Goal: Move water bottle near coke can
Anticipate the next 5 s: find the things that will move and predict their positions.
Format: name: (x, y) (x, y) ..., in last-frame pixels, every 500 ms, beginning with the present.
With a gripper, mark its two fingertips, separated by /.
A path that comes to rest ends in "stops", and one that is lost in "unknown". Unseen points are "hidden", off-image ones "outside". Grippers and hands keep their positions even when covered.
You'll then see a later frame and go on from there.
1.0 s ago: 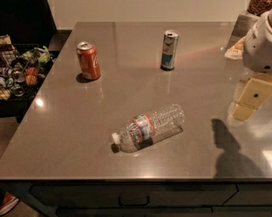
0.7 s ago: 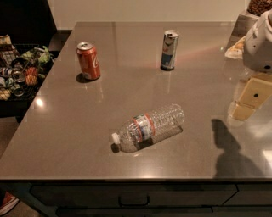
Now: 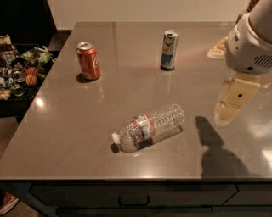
clear plastic water bottle: (149, 126) (149, 126) (149, 126) (149, 126) (149, 126) (146, 119) (133, 107) (114, 98) (94, 90) (86, 87) (88, 83)
robot gripper: (220, 123)/(209, 56) (202, 130)/(185, 69) (191, 136)/(171, 78) (181, 143)/(158, 88) (170, 139)/(154, 102) (165, 126)/(155, 104) (152, 112)/(144, 95) (132, 103)/(126, 86) (110, 96)/(106, 80) (99, 93)/(96, 77) (99, 92)/(97, 73)

